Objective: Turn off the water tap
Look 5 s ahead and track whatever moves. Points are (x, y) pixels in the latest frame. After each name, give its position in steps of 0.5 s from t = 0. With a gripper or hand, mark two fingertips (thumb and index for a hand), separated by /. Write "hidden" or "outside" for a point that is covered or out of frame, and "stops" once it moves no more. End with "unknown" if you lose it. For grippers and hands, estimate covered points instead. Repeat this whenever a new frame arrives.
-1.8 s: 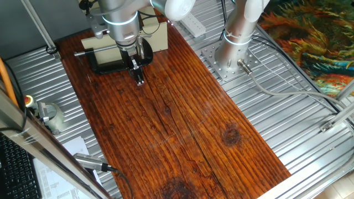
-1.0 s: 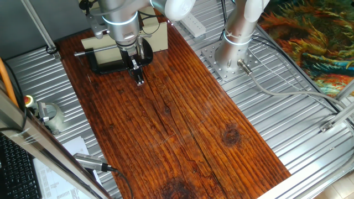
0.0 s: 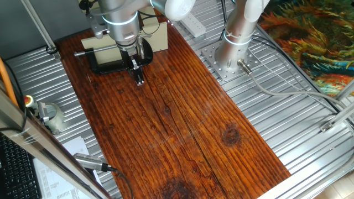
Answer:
gripper: (139, 84)/(129, 67) (139, 84)/(129, 67) (137, 80)/(131, 70) (135, 71)/(135, 71) (136, 66)/(136, 66) (140, 58)/(140, 58) (142, 55)/(142, 55) (148, 48)/(148, 48) (148, 48)/(148, 48) (149, 46)/(149, 46) (153, 40)/(153, 40)

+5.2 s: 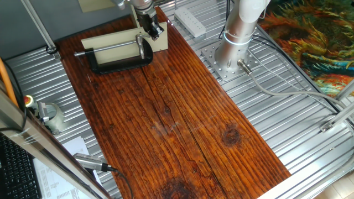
gripper: (154, 39)/(154, 39) (153, 40)/(153, 40) (156, 39)/(156, 39) (157, 38)/(157, 38) (153, 39)/(153, 39) (152, 39)/(152, 39) (152, 39)/(152, 39) (152, 40)/(152, 40) (153, 31)/(153, 31) (151, 28)/(151, 28) (151, 28)/(151, 28)

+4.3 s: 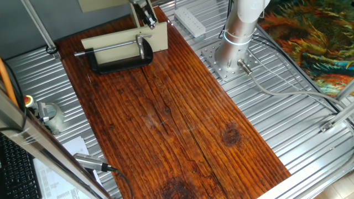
gripper: (152, 28)/(152, 28) (151, 28)/(151, 28) (152, 27)/(152, 27) (150, 29)/(150, 29) (149, 30)/(149, 30) (149, 31)/(149, 31) (148, 32)/(148, 32) stops

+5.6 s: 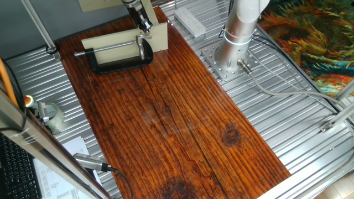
human hand: outside outside outside outside (35, 77)/(32, 63) (76, 68)/(66, 50) (83, 63)/(77, 51) (89, 59)/(83, 49) stops

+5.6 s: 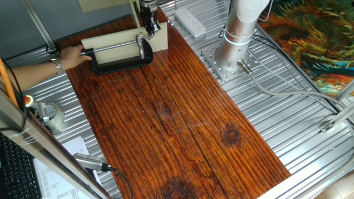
gripper: (150, 37)/(150, 37) (149, 39)/(149, 39) (147, 41)/(147, 41) (145, 43)/(145, 43) (150, 40)/(150, 40) (153, 39)/(153, 39) (149, 42)/(149, 42) (149, 42)/(149, 42) (147, 43)/(147, 43) (143, 45)/(143, 45) (142, 44)/(142, 44)

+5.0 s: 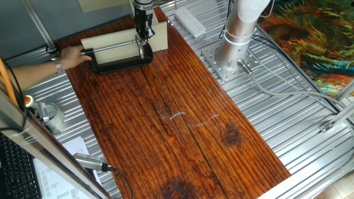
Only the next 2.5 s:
human hand: (91, 59)/(84, 48) (92, 59)/(82, 45) (87, 61)/(79, 45) (65, 73)/(70, 60) outside outside
gripper: (142, 44)/(142, 44) (143, 43)/(143, 43) (145, 43)/(145, 43) (148, 40)/(148, 40) stops

